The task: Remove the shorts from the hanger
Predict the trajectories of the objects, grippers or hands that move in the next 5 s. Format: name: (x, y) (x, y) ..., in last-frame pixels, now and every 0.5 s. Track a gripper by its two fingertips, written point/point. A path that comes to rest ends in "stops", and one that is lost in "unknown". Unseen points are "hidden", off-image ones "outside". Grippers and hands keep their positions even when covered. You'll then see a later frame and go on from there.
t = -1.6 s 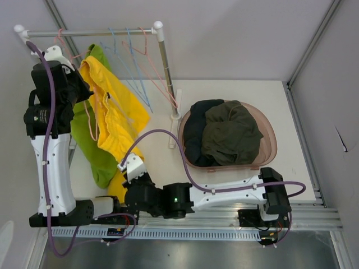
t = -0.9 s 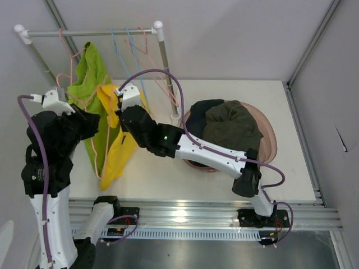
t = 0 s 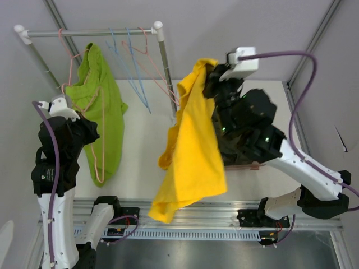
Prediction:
yellow shorts: (194, 147) (208, 143) (222, 139) (224, 140) (224, 141) (224, 142) (222, 142) stops
green shorts: (99, 114) (100, 115) (101, 115) (102, 116) (102, 117) (102, 117) (100, 115) (100, 114) (103, 120) (104, 119) (101, 121)
pink wire hanger: (91, 123) (94, 113) (96, 103) (104, 76) (115, 67) (118, 68) (120, 67) stops
pink wire hanger: (77, 69) (79, 70) (80, 70) (80, 71) (80, 71) (80, 71) (80, 71) (79, 71) (75, 72) (72, 69) (66, 71)
robot's left gripper: (95, 123)/(95, 123) (97, 123)/(97, 123) (97, 107)/(97, 107) (109, 74)/(109, 74) (118, 63)/(118, 63) (101, 72)/(121, 69) (61, 65)/(87, 57) (61, 71)/(81, 62) (74, 67)/(74, 67) (77, 66)/(77, 66) (65, 62)/(65, 62)
robot's right gripper: (210, 63)/(210, 63) (254, 34)/(254, 34) (254, 85)/(254, 85) (207, 146)/(226, 147) (208, 147)/(226, 148) (211, 151)/(229, 151) (206, 153)/(223, 153) (204, 153)/(220, 153) (204, 153)/(219, 153) (203, 153)/(219, 152) (203, 115)/(223, 113)

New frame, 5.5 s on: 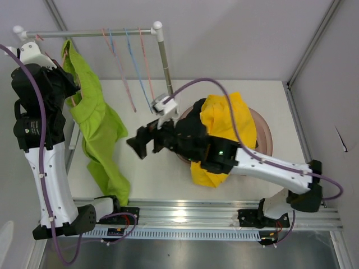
yellow shorts: (224, 137) (224, 137) (224, 137) (224, 137) (224, 137) (224, 137) (224, 137) (224, 137) (223, 143) (222, 147) (222, 147)
green shorts: (99, 124) (102, 127) (106, 132) (120, 139) (114, 136) (123, 143) (148, 150) (217, 121) stops
pink wire hanger: (64, 75) (68, 80) (72, 88) (78, 96) (84, 117) (88, 127) (82, 104) (86, 68) (94, 69) (99, 71) (99, 71)
robot's left gripper: (71, 75)/(71, 75) (77, 80)/(77, 80) (78, 84)/(78, 84) (79, 85)/(79, 85) (82, 103)/(82, 103) (98, 119)/(98, 119) (75, 88)/(75, 88) (88, 58)/(88, 58) (96, 53)/(96, 53) (100, 68)/(103, 67) (90, 71)/(110, 65)
robot's right gripper: (128, 139)/(148, 124) (86, 165)/(105, 145) (121, 172)/(121, 172) (147, 194)/(147, 194) (107, 133)/(107, 133) (116, 109)/(116, 109) (152, 145)/(152, 145) (247, 27)/(247, 27) (255, 52)/(255, 52) (233, 108)/(233, 108) (237, 110)/(237, 110)

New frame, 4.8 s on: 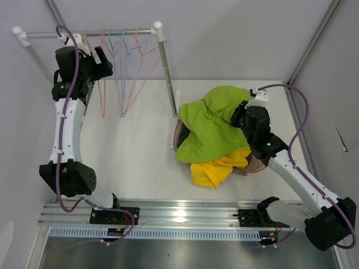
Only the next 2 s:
robot's left gripper: (92, 70)/(111, 65) (82, 67)/(104, 61) (80, 94)/(102, 87) (97, 133)/(117, 131) (109, 146)/(127, 145)
robot's right gripper: (233, 110)/(233, 110) (230, 117)/(235, 118) (221, 138)/(242, 140) (248, 131)/(268, 128) (281, 151)/(298, 150)

